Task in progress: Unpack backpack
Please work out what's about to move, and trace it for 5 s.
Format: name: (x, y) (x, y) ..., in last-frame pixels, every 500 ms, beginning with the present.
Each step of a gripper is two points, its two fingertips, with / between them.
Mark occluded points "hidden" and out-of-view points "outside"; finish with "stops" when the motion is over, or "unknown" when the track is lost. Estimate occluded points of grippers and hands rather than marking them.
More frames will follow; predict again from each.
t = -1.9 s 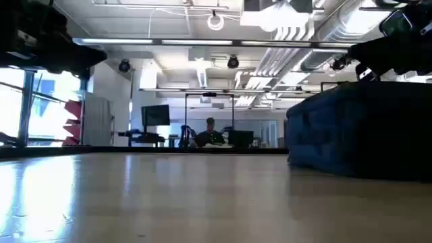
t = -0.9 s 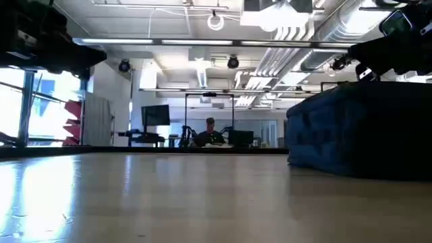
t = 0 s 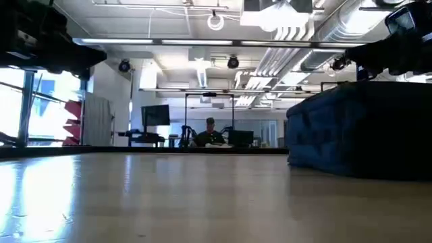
dark blue zippered bag: (370, 131) (370, 131) (370, 131) (370, 131) (370, 131) (366, 132) (363, 133) (350, 134) (315, 122) (244, 134) (239, 133)
left gripper: (106, 56)/(103, 57) (106, 56)/(103, 57) (107, 52)/(104, 54) (111, 31)/(108, 34) (112, 35)/(109, 38) (110, 30)/(107, 32) (108, 24)/(106, 27) (106, 21)/(103, 24) (101, 1)/(98, 5) (174, 7)/(170, 11) (178, 20)/(171, 28)
right gripper: (345, 53)/(348, 55) (337, 49)/(340, 51) (337, 41)/(340, 45) (346, 10)/(341, 21) (344, 67)/(333, 45) outside outside (420, 127)/(428, 124) (292, 84)/(298, 82) (238, 114)/(243, 111) (245, 113)/(249, 111)

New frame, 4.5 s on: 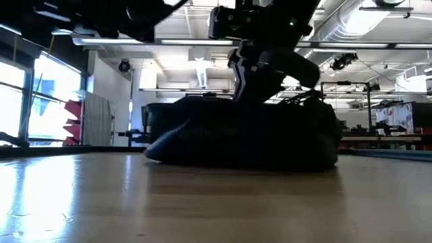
dark blue zippered bag: (244, 134) (239, 133) (233, 132) (228, 132) (228, 132) (224, 128) (214, 125) (209, 125) (208, 126) stops
left gripper: (174, 7)/(170, 11) (178, 20)/(171, 28) (182, 34)/(172, 46) (185, 45)/(173, 59) outside (158, 69)/(171, 63) (173, 84)/(189, 76) (184, 99)/(203, 89) (186, 101)/(199, 96) (188, 102)/(195, 100) (187, 105)/(193, 102)
right gripper: (238, 114)/(243, 111) (245, 113)/(249, 111) (251, 113)/(256, 110) (256, 112)/(261, 109) (256, 112)/(261, 109) (250, 101)/(254, 98) (231, 89)/(236, 87) (220, 86)/(224, 84) (217, 86)/(222, 84) (236, 80)/(236, 76) (328, 102)/(304, 93)

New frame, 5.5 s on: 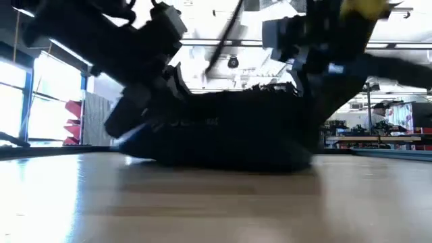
dark blue zippered bag: (218, 130) (327, 128) (331, 126) (332, 124) (334, 123) (336, 122) (325, 123) (310, 124) (305, 123) stops
left gripper: (196, 109)/(201, 106) (190, 98)/(195, 87) (189, 86)/(192, 82) (208, 98)/(215, 90) (212, 119)/(221, 109) (222, 120)/(228, 112) (214, 119)/(219, 113) (202, 116)/(207, 111) stops
right gripper: (315, 130)/(302, 119) (221, 78)/(225, 74) (220, 47)/(224, 42) (260, 84)/(271, 82) (267, 95)/(277, 92) (267, 87)/(276, 85) (259, 86)/(266, 84) (245, 89)/(252, 87) (239, 88)/(245, 87) stops

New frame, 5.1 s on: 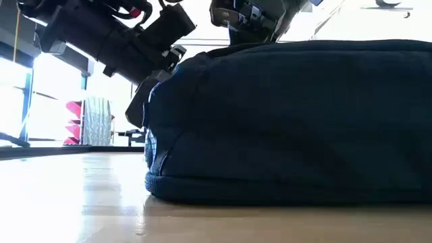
dark blue zippered bag: (303, 123) (303, 123) (304, 122) (304, 122) (304, 123) (304, 123) (305, 123) (302, 123) (288, 125) (272, 126) (260, 129)
left gripper: (201, 115)/(206, 110) (201, 115)/(206, 110) (201, 114)/(205, 109) (201, 114)/(206, 109) (201, 114)/(206, 109) (202, 113)/(207, 109) (203, 112)/(208, 108) (201, 111)/(205, 106) (183, 111)/(188, 107) (169, 117)/(174, 113) (172, 121)/(177, 116)
right gripper: (238, 85)/(244, 84) (235, 86)/(240, 84) (240, 81)/(244, 80) (243, 81)/(247, 80) (245, 82)/(250, 80) (244, 83)/(249, 82) (240, 86)/(245, 84) (262, 79)/(267, 77) (316, 62)/(321, 61) (397, 46)/(402, 47) (367, 65)/(372, 66)

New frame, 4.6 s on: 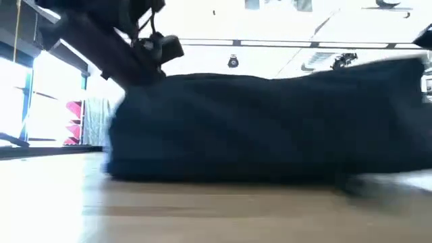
dark blue zippered bag: (269, 126) (257, 130) (242, 132) (218, 130) (204, 127) (144, 115) (125, 113) (123, 113) (124, 105) (132, 103) (139, 106)
left gripper: (166, 118)/(171, 114) (174, 121)/(179, 117) (170, 119)/(177, 115) (140, 91)/(153, 87) (176, 52)/(181, 48) (212, 62)/(222, 59) (219, 68)/(228, 65) (220, 66)/(226, 63) (232, 58)/(238, 56) (246, 57)/(252, 55) (253, 60)/(259, 58)
right gripper: (413, 43)/(418, 45) (356, 71)/(360, 71) (302, 80)/(313, 81) (281, 38)/(308, 47) (320, 86)/(322, 83) (321, 92)/(317, 87) (300, 83)/(298, 85) (277, 84)/(282, 93) (285, 78)/(289, 83) (293, 72)/(296, 77) (297, 75)/(300, 80)

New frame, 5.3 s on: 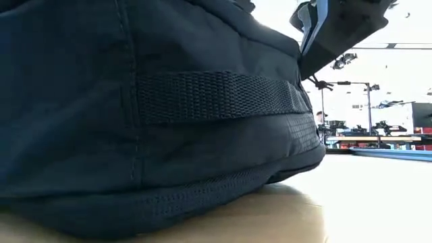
dark blue zippered bag: (140, 106) (142, 106) (155, 113) (168, 120) (178, 126) (168, 127) (139, 126) (122, 127) stops
left gripper: (256, 61)/(262, 59) (258, 61)/(264, 59) (254, 67)/(261, 65) (251, 73)/(257, 70) (243, 80)/(249, 77) (214, 89)/(220, 87) (172, 97)/(179, 95) (154, 97)/(160, 95) stops
right gripper: (297, 76)/(300, 80) (296, 75)/(300, 80) (304, 81)/(304, 82) (312, 88)/(309, 84) (311, 95)/(306, 87) (287, 100)/(283, 94) (295, 98)/(292, 95) (255, 107)/(252, 104) (240, 121)/(237, 117) (234, 125)/(231, 121) (240, 117)/(237, 113)

